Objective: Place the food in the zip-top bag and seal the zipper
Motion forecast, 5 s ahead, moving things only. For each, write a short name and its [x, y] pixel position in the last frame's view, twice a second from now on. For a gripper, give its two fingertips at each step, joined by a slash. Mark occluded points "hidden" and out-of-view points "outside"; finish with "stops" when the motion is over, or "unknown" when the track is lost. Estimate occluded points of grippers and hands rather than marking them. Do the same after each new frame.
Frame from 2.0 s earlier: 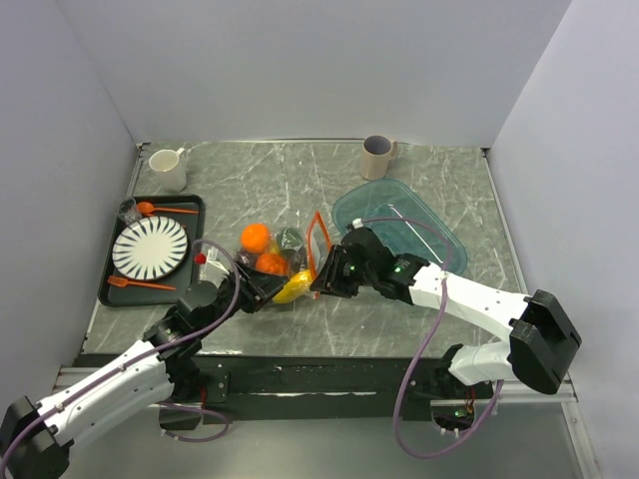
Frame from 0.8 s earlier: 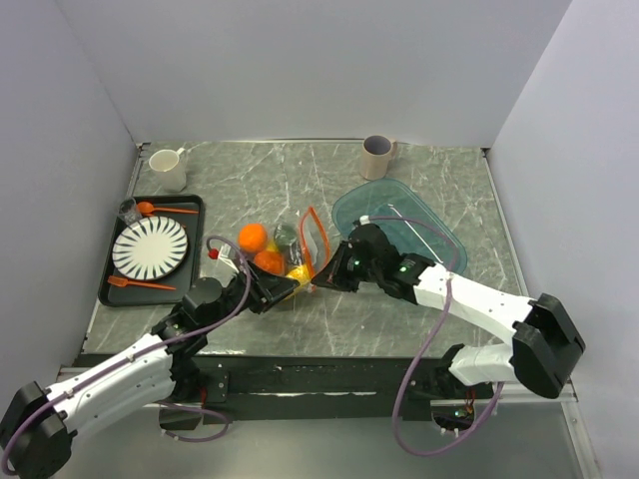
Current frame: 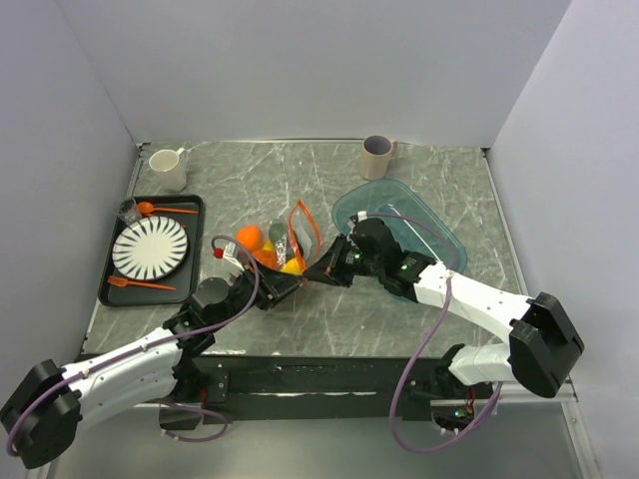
robot's left gripper: [298, 284]/[302, 277] [301, 283]/[304, 277] [303, 281]/[304, 280] [302, 280]/[302, 280] [300, 280]/[300, 280] [296, 284]/[296, 284] [294, 288]/[299, 280] [296, 277]/[299, 270] [298, 274]/[300, 271] stops

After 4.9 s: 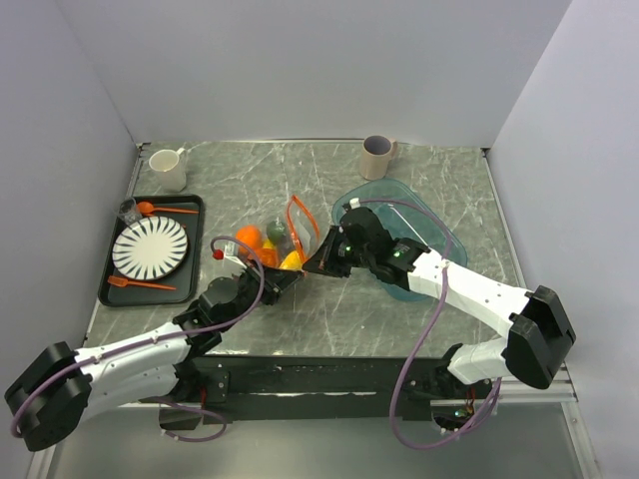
clear zip-top bag of food with orange zipper: [276, 244] [275, 244] [275, 246] [277, 247] [277, 247] [279, 250] [281, 251] [281, 252] [281, 255] [280, 261] [281, 263]
robot's left gripper: [301, 272]/[301, 272] [297, 273]/[297, 273] [292, 277]/[292, 277] [288, 289]/[288, 289] [291, 291]/[298, 280] [299, 274]/[305, 262] [302, 272]/[306, 264] [308, 268]/[308, 268] [298, 276]/[298, 276] [289, 288]/[289, 288] [287, 293]/[287, 293]
robot's right gripper: [305, 267]/[305, 267] [303, 262]/[303, 262] [301, 259]/[301, 259] [311, 245]/[311, 245] [311, 245]/[311, 245] [310, 253]/[310, 253] [310, 256]/[310, 256] [310, 257]/[310, 257] [309, 253]/[309, 253] [312, 246]/[312, 246] [318, 223]/[318, 223]

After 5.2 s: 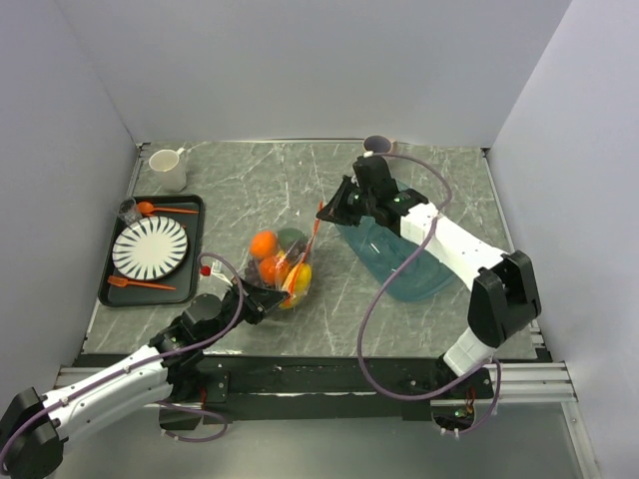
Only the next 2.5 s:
clear zip-top bag of food with orange zipper: [282, 262] [284, 262] [298, 271] [301, 274] [285, 268] [282, 266]
teal plastic tray: [399, 239] [399, 239] [399, 239] [394, 245] [380, 258] [376, 261]
robot's left gripper: [287, 293]/[287, 293] [288, 295]/[288, 295] [287, 290]/[301, 280] [278, 276]/[301, 266] [268, 255]/[296, 244] [257, 243]/[287, 232]
robot's right gripper: [321, 215]/[321, 215] [331, 206]/[333, 207] [363, 189]/[382, 199] [377, 256]/[396, 264] [337, 265]/[357, 271] [356, 234]/[377, 240]

